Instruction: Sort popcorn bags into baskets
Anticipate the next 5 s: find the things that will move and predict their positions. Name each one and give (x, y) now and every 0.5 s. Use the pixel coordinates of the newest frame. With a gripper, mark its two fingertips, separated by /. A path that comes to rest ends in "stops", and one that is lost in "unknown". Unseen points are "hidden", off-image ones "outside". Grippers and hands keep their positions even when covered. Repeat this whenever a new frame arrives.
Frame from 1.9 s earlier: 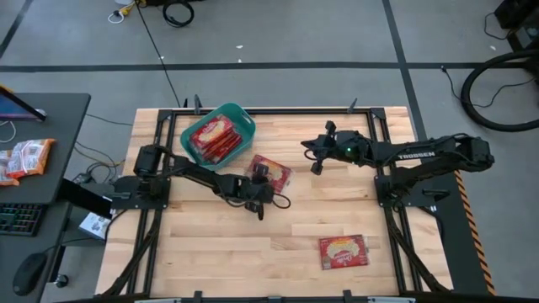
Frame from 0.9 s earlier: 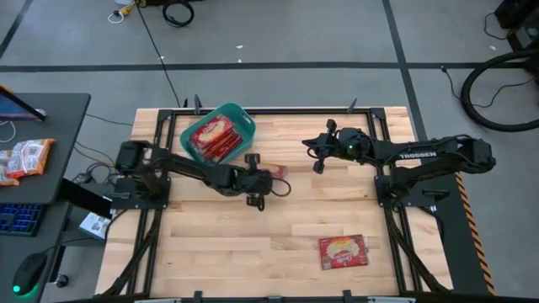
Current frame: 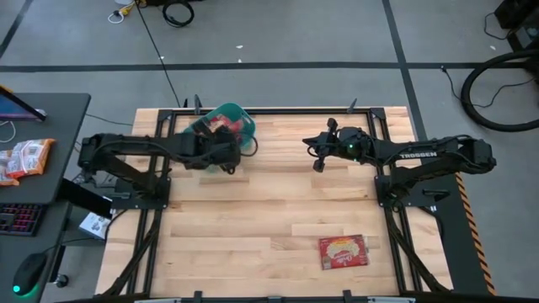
red popcorn bag: (221, 136) (214, 135) (211, 134) stops
red popcorn bag: (343, 252) (343, 252) (343, 252) (343, 252) (343, 252) (343, 252) (342, 251) (306, 207) (276, 164) (272, 154) (272, 154)
robot's left gripper: (226, 135)/(226, 135) (215, 131)/(215, 131) (211, 128)/(215, 132) (251, 150)/(253, 157) (255, 154)/(257, 161) (256, 151)/(257, 159) (255, 148)/(256, 156) (247, 143)/(249, 150) (251, 151)/(253, 158) (269, 152)/(270, 159) (266, 154)/(264, 160)
robot's right gripper: (303, 141)/(303, 140) (303, 141)/(303, 140) (303, 141)/(303, 140) (300, 150)/(300, 150) (294, 180)/(294, 180) (324, 228)/(324, 228) (345, 251)/(345, 251) (301, 216)/(301, 216) (286, 162)/(286, 161) (297, 145)/(298, 145) (302, 146)/(302, 146)

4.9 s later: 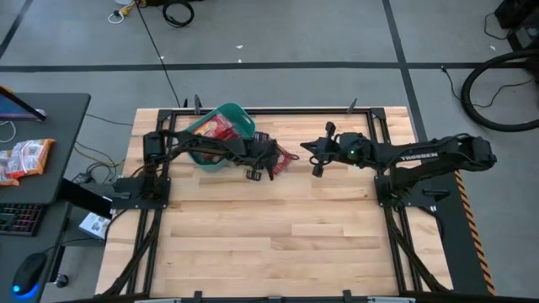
red popcorn bag: (272, 154) (272, 154) (271, 152) (267, 150) (252, 147) (230, 143) (209, 138) (207, 136) stops
robot's left gripper: (266, 152)/(265, 159) (268, 158)/(265, 164) (267, 159)/(264, 165) (268, 160)/(267, 160) (257, 145)/(257, 145) (229, 131)/(229, 131) (210, 132)/(210, 132) (206, 131)/(206, 131) (208, 133)/(211, 136) (232, 132)/(234, 136) (235, 142)/(235, 142)
robot's right gripper: (301, 144)/(301, 144) (303, 146)/(303, 145) (302, 147)/(302, 147) (302, 147)/(302, 147) (303, 145)/(303, 145) (303, 145)/(303, 144) (302, 146)/(302, 146) (301, 147)/(301, 147) (301, 147)/(301, 147) (302, 148)/(302, 148) (315, 144)/(315, 144)

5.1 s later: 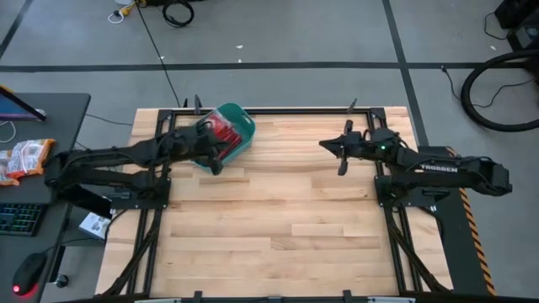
robot's left gripper: (234, 142)/(234, 143) (218, 145)/(218, 145) (211, 147)/(211, 147) (208, 147)/(208, 148) stops
robot's right gripper: (319, 143)/(319, 143) (335, 136)/(335, 136) (343, 137)/(343, 137) (344, 141)/(344, 141) (347, 133)/(347, 133) stops

